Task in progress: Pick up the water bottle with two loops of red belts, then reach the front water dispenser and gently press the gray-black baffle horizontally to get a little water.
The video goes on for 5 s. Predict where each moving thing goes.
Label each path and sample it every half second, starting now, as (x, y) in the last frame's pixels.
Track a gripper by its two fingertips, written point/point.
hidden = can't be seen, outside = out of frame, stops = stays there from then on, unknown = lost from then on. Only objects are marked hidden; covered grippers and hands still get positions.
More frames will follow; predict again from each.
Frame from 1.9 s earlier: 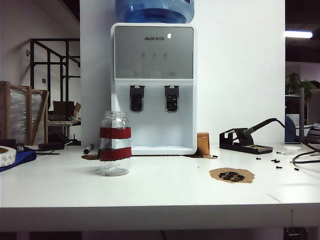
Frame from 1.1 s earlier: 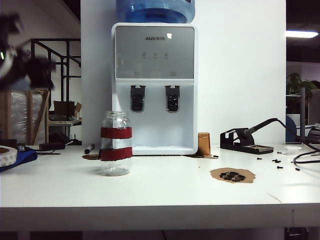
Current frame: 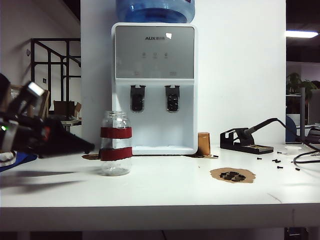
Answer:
clear bottle with two red bands: (116, 143) (116, 143) (116, 142) (124, 127) (139, 115) (139, 112) (136, 114) (135, 112) (136, 111) (136, 112) (133, 111)
robot's left gripper: (83, 150)/(93, 148) (105, 150)/(119, 156) (117, 151)/(132, 158) (121, 136)/(136, 138) (139, 123)/(155, 123) (134, 127)/(151, 128) (137, 124)/(154, 125) (130, 125)/(146, 126) (132, 121)/(149, 121) (132, 121)/(149, 121) (136, 119)/(152, 118)
robot's right gripper: outside outside outside (234, 14)/(249, 36) (232, 8)/(255, 24) (233, 10)/(256, 27) (233, 10)/(256, 27) (233, 8)/(256, 26) (233, 7)/(256, 24) (233, 4)/(256, 21) (233, 4)/(256, 21)

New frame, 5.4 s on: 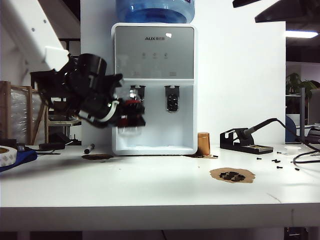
clear bottle with two red bands: (130, 111) (123, 97) (144, 120) (152, 142) (156, 146) (155, 147) (154, 147) (149, 147) stops
robot's left gripper: (129, 124)/(146, 124) (126, 109)/(142, 106) (149, 133)/(164, 132) (159, 157)/(174, 159) (162, 161)/(177, 166) (154, 172)/(178, 182) (148, 175)/(169, 185) (131, 181)/(142, 193) (78, 174)/(78, 174) outside outside
robot's right gripper: (233, 4)/(256, 21) outside/(248, 9) outside/(245, 2) outside/(250, 5) outside outside outside outside outside outside outside

